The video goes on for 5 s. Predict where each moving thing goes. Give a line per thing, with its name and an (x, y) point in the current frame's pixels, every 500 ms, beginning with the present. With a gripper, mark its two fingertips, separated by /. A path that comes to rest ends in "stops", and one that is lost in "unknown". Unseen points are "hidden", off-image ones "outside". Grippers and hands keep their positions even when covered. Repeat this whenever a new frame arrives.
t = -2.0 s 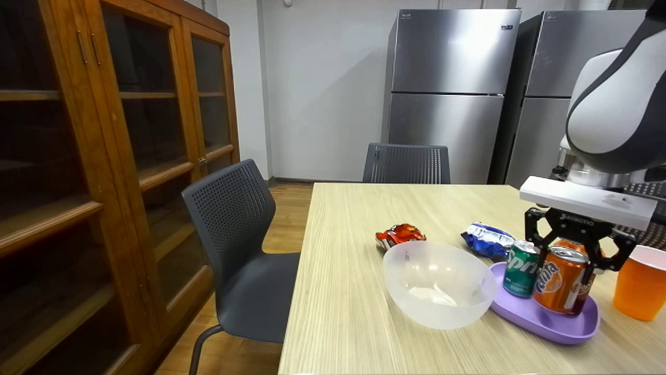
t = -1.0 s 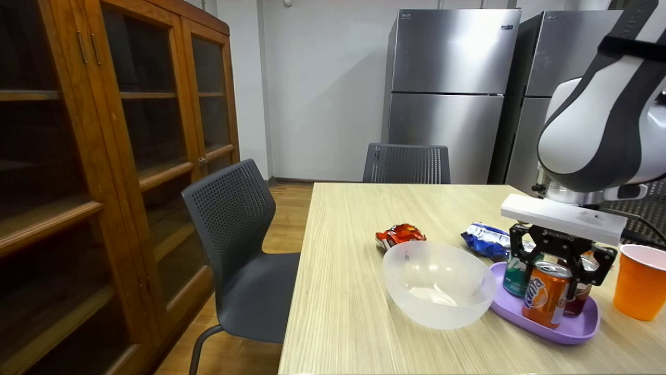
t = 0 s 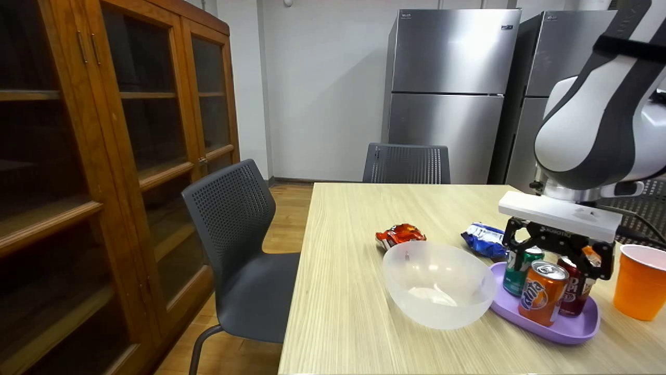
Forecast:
gripper: (577, 291)/(519, 270) (584, 276)/(524, 256) (603, 243)/(540, 224) (611, 212)/(551, 193) (613, 200)/(556, 183) (612, 202)/(556, 186) (612, 204)/(559, 187) (602, 206)/(555, 189) (598, 217)/(555, 201) (596, 232)/(558, 215) (593, 243)/(558, 225)

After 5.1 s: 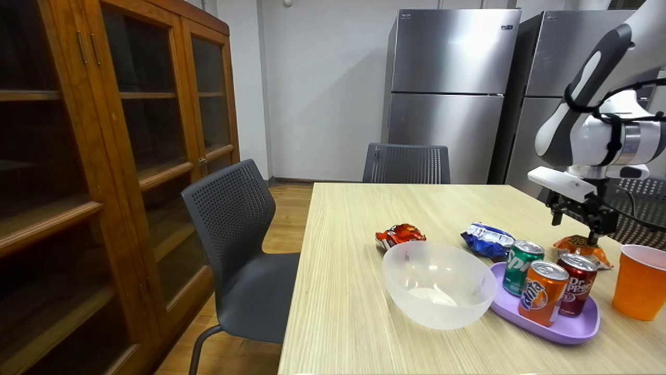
orange Cheetos bag: (582, 252) (582, 252) (580, 251) (573, 248) (565, 233) (554, 211) (540, 196) (520, 196) (494, 208) (474, 224) (466, 245)
gripper: (592, 244)/(557, 226) (587, 246)/(554, 229) (577, 245)/(559, 235) (566, 240)/(565, 240) (562, 227)/(561, 227) (550, 205)/(550, 204) (539, 185)/(538, 185) (517, 183)/(516, 183) (489, 190)/(489, 190) (468, 213)/(467, 212) (460, 235)/(459, 234)

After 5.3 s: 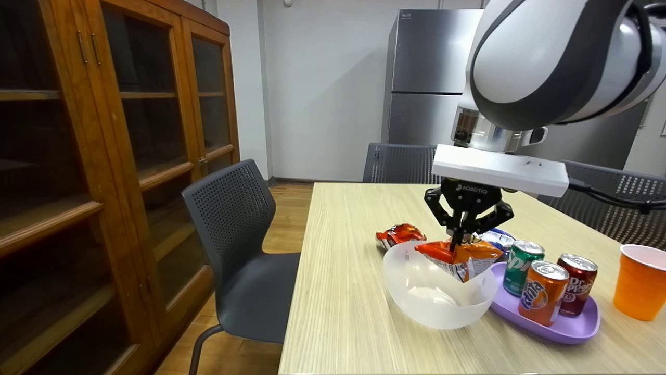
orange Cheetos bag: (460, 259) (442, 272) (432, 284) (432, 287) stops
gripper: (454, 247)/(453, 247) (437, 262)/(436, 262) (428, 275)/(424, 274) (436, 260)/(405, 253) (446, 220)/(402, 207) (445, 208)/(402, 195) (425, 213)/(388, 200) (415, 223)/(382, 210) (411, 228)/(381, 215) (406, 231)/(380, 220) (395, 230)/(386, 226)

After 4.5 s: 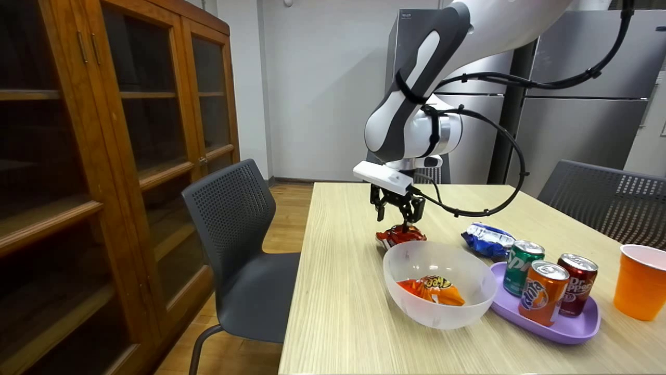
red chip bag: (401, 239) (398, 232) (396, 225) (397, 217) (411, 205) (430, 225) (450, 245) (459, 258) (457, 264) (461, 268) (465, 270)
gripper: (405, 232)/(380, 221) (394, 230)/(386, 227) (390, 228)/(389, 227) (389, 209)/(389, 209) (404, 197)/(404, 197) (426, 211)/(426, 211) (447, 235)/(446, 235) (447, 245)/(446, 245) (443, 255)/(443, 255) (455, 262)/(430, 255) (468, 256)/(419, 244)

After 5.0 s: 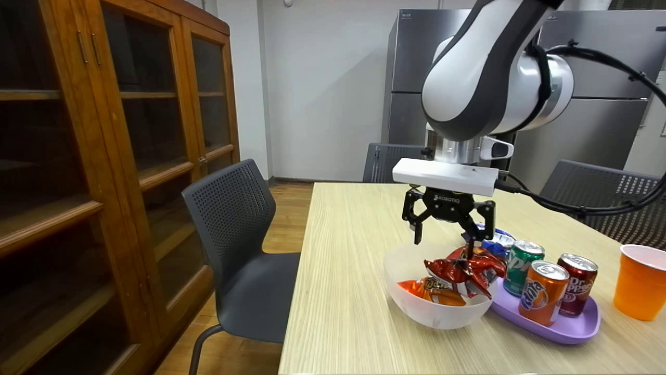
gripper: (468, 256)/(419, 244) (477, 225)/(429, 212) (503, 205)/(455, 192) (532, 194)/(483, 182) (544, 192)/(498, 183) (532, 206)/(491, 200) (522, 219)/(484, 216) (513, 226)/(478, 224) (506, 230)/(473, 229) (502, 229)/(469, 228) (493, 233)/(476, 232)

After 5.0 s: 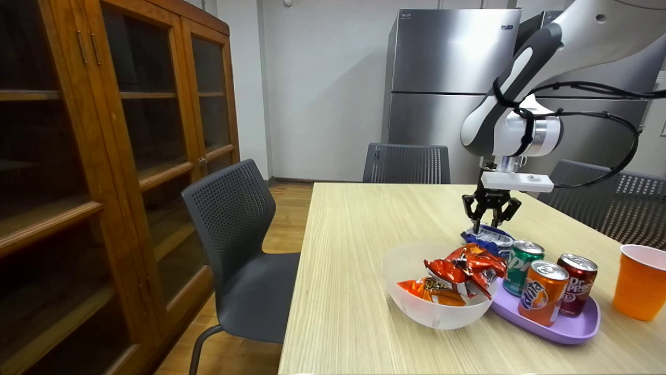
blue and white chip bag: (489, 242) (487, 241) (485, 237) (485, 221) (483, 209) (475, 208) (467, 209) (455, 223) (443, 236) (438, 252) (425, 261)
gripper: (493, 233)/(476, 232) (485, 234)/(484, 234) (484, 229)/(484, 229) (485, 210)/(484, 210) (480, 197)/(480, 197) (472, 193)/(471, 193) (461, 196)/(460, 196) (446, 205)/(446, 205) (433, 219)/(432, 219) (429, 233)/(429, 233) (418, 242)/(418, 242)

